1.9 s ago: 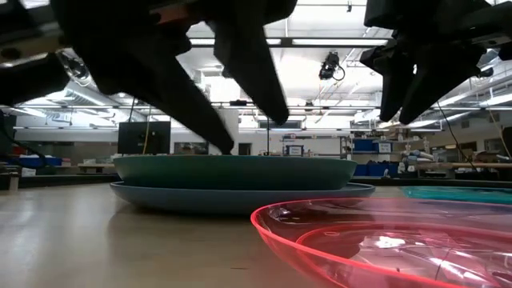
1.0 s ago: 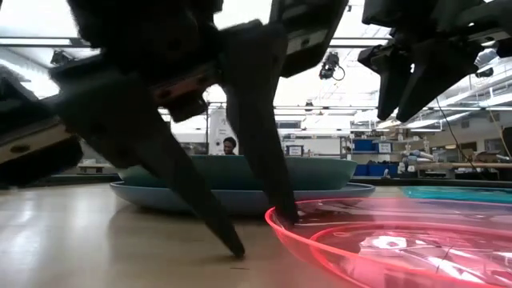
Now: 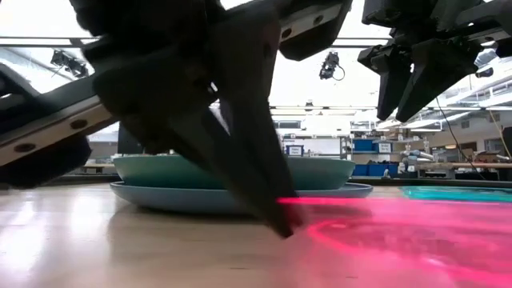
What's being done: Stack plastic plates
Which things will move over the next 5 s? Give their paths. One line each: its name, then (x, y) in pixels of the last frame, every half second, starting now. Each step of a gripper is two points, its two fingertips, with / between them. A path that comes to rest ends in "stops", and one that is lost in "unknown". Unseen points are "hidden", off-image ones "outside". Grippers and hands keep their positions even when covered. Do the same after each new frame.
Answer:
translucent pink plate: (436, 238) (420, 128) (379, 62) (298, 105) (266, 122) (253, 129) hidden hidden hidden hidden hidden
robot's left gripper: (289, 219)/(288, 220) (320, 148)/(319, 148) (297, 39)/(296, 39) (231, 104)/(230, 105) (224, 108)/(223, 108) (209, 127)/(208, 128) (221, 123)/(210, 126) (223, 121)/(207, 125) (219, 123)/(201, 127) (198, 118)/(183, 121) (191, 142)/(178, 145)
robot's right gripper: (398, 120)/(380, 119) (397, 123)/(381, 121) (395, 123)/(379, 119) (391, 123)/(377, 119) (392, 123)/(377, 120) (392, 123)/(377, 120) (403, 125)/(386, 123) (416, 147)/(399, 147) (419, 168)/(402, 165) (428, 181)/(411, 178) (432, 185)/(415, 184)

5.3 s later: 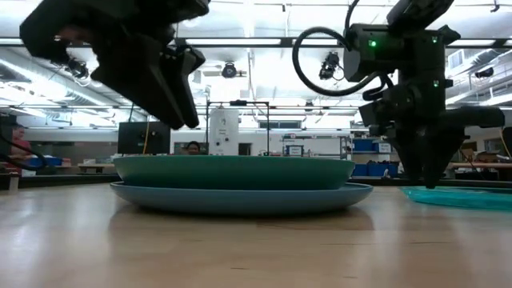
translucent teal plate: (470, 198) (467, 175) (453, 182) (422, 174) (368, 146) (333, 119) (325, 106) (296, 93) (263, 104) (245, 136) (242, 150)
robot's left gripper: (196, 126)/(182, 127) (182, 119)/(167, 120) (187, 105)/(172, 103) (193, 97)/(179, 95) (217, 78)/(204, 76) (242, 54)/(226, 62) (266, 69)/(247, 91) (241, 20)/(222, 44) outside/(197, 5) outside/(194, 0) outside
robot's right gripper: (429, 187)/(414, 185) (432, 195)/(427, 194) (419, 185)/(419, 185) (389, 154)/(389, 154) (361, 130)/(361, 130) (340, 116)/(340, 116) (336, 111)/(336, 111) (316, 102)/(316, 102) (299, 107)/(299, 107) (267, 128)/(267, 128) (269, 134)/(270, 137)

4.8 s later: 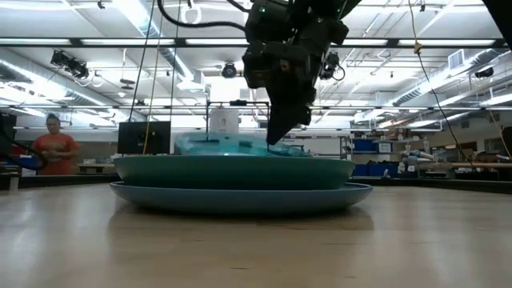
translucent lime green plate: hidden hidden hidden hidden hidden hidden hidden hidden (506, 187) (453, 123) (280, 61)
robot's left gripper: outside (211, 12)/(191, 17) (197, 103)/(183, 110) (212, 132)/(209, 134) (235, 121)/(231, 119) (229, 118)/(223, 115) (226, 122)/(220, 120) (229, 98)/(222, 89) (225, 67)/(214, 50) (196, 52)/(172, 28) (192, 52)/(171, 24)
robot's right gripper: (270, 140)/(271, 142) (291, 103)/(290, 108) (377, 78)/(370, 83) (460, 116)/(445, 120) outside/(499, 133) outside outside outside (510, 178)/(510, 178) (418, 124)/(418, 125) (300, 89)/(300, 89)

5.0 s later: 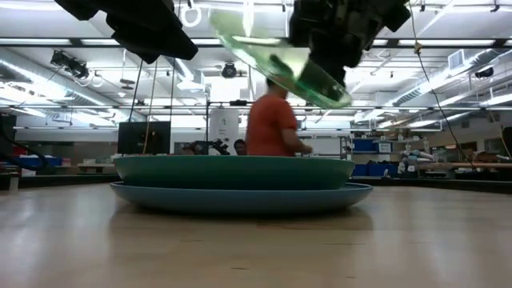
translucent lime green plate: (280, 61) (245, 116) (244, 137) hidden hidden hidden hidden hidden hidden hidden hidden
robot's left gripper: (192, 52)/(171, 24) (184, 31)/outside (170, 11)/outside (180, 50)/(156, 21) (192, 74)/(177, 54) (186, 60)/(170, 43) (174, 53)/(163, 42) (153, 56)/(147, 42) (138, 65)/(133, 53) (133, 73)/(126, 60) (129, 68)/(118, 57)
robot's right gripper: (300, 89)/(300, 89) (265, 120)/(265, 120) (277, 140)/(278, 140) (280, 133)/(280, 140) (301, 125)/(300, 132) (321, 63)/(320, 68) (358, 3)/(356, 10) (366, 16)/(364, 23) (390, 15)/(388, 23) (391, 38)/(388, 46) (395, 40)/(394, 46)

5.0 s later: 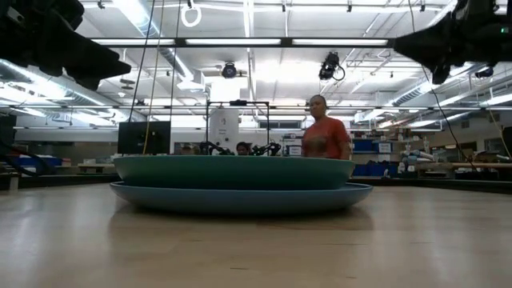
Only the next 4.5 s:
robot's left gripper: (129, 68)/(118, 57) (124, 88)/(111, 79) (107, 67)/(84, 59) (105, 51)/(82, 36) stops
robot's right gripper: (395, 40)/(394, 46) (392, 55)/(390, 62) stops

